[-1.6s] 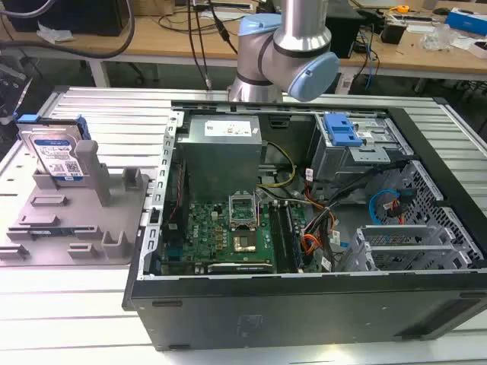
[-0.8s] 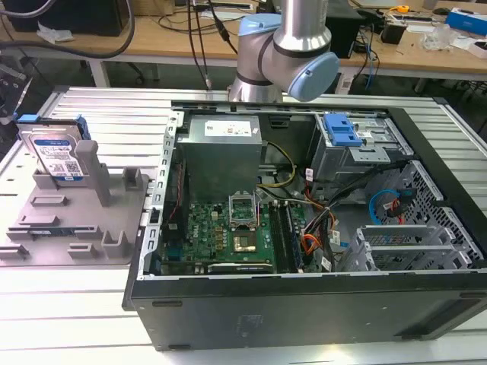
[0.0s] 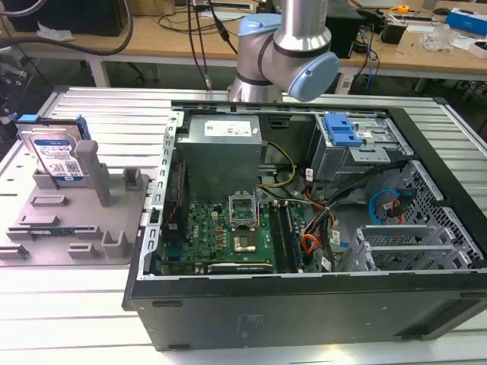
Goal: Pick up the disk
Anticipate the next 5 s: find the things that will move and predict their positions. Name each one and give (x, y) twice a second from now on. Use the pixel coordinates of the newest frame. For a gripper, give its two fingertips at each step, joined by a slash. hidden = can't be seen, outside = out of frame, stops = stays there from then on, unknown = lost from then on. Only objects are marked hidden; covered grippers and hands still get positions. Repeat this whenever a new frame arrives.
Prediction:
black robot gripper: (14, 139)/(0, 141) (16, 138)/(0, 138) (18, 136)/(0, 135) (20, 135)/(0, 132) (22, 133)/(0, 129) (24, 130)/(0, 124) (25, 129)/(1, 120) (26, 128)/(2, 118) (26, 128)/(4, 116) (25, 128)/(6, 114) (23, 127)/(9, 112)

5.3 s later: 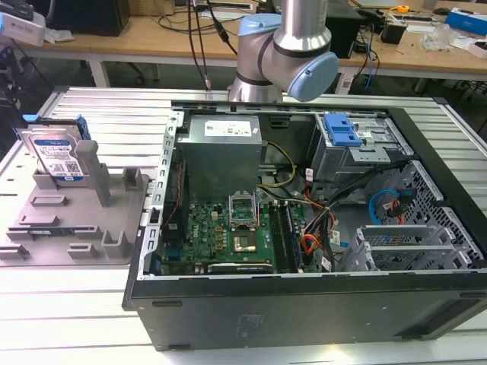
black robot gripper: (21, 127)/(10, 111) (20, 127)/(10, 110) (18, 125)/(11, 108) (15, 122)/(12, 105) (12, 119)/(12, 102) (9, 116)/(14, 99) (9, 115)/(18, 97) (9, 113)/(22, 96) (9, 112)/(26, 94) stops

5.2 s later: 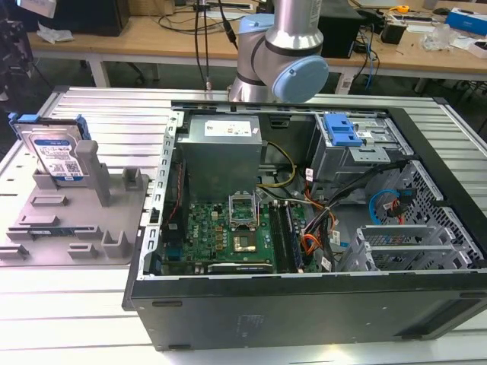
black robot gripper: (9, 112)/(27, 94) (10, 114)/(28, 96) (12, 116)/(29, 98) (13, 118)/(30, 100) (14, 120)/(31, 102) (15, 121)/(31, 104) (16, 123)/(32, 106) (17, 125)/(33, 107) (18, 126)/(34, 109) stops

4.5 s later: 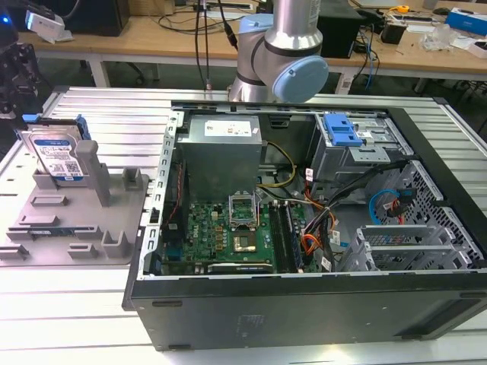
black robot gripper: (19, 128)/(35, 110) (21, 129)/(36, 111) (22, 130)/(37, 113) (24, 132)/(38, 114) (25, 134)/(39, 116) (27, 136)/(40, 118) (28, 138)/(40, 120) (29, 139)/(41, 121) (30, 140)/(40, 124) (32, 140)/(37, 128) (32, 140)/(37, 128)

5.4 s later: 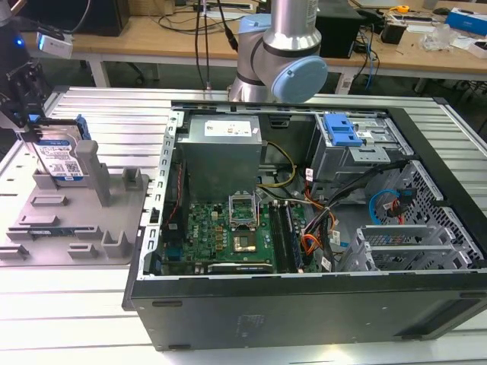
hard disk in blue caddy: (60, 153) (60, 153) (60, 152) (59, 150) (59, 149) (58, 147) (53, 137) (46, 124) (38, 106) (29, 89) (20, 73)
black robot gripper: (32, 141)/(37, 129) (32, 141)/(37, 129) (32, 141)/(37, 129) (31, 139)/(36, 127) (30, 137)/(35, 125) (30, 135)/(34, 123) (24, 123)/(28, 111) (15, 106)/(20, 94) (4, 86)/(9, 74) outside outside

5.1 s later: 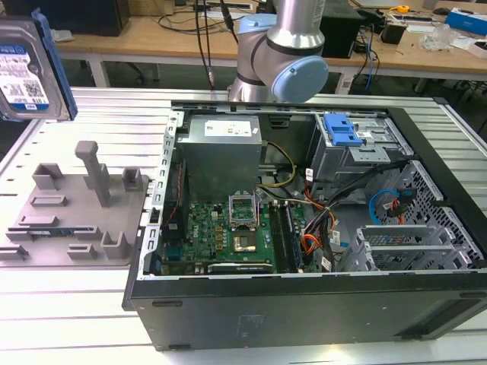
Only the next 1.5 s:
hard disk in blue caddy: (18, 69) (9, 52) (5, 43) (5, 43)

